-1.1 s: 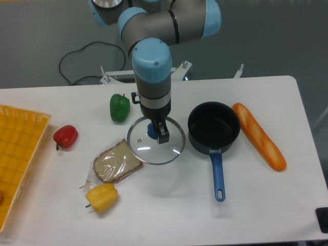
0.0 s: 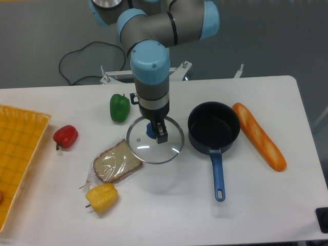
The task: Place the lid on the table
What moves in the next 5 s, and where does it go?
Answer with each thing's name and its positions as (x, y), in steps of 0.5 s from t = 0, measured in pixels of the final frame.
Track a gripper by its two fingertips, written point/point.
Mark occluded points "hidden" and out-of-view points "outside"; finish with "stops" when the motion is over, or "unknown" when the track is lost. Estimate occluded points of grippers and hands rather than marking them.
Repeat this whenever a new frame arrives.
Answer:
glass lid with blue knob: (155, 139) (155, 141) (157, 146) (159, 153) (161, 159) (164, 163) (166, 166) (169, 168) (172, 170) stops
gripper: (158, 137)/(155, 127) (156, 139)/(154, 129) (160, 141)/(157, 132) (160, 152)/(156, 142) (163, 158)/(160, 149) (166, 165)/(163, 156) (169, 166)/(166, 157) (171, 167)/(167, 158) (176, 171)/(172, 162) stops

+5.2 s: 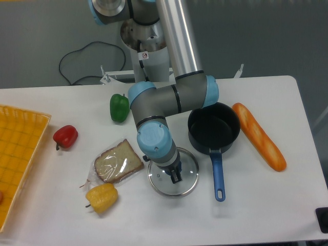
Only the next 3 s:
gripper: (177, 173)/(172, 162) (176, 173)/(172, 162) (176, 174)/(171, 161) (176, 175)/(171, 161) (176, 176)/(170, 160) (177, 179)/(168, 155) (176, 182)/(165, 157)

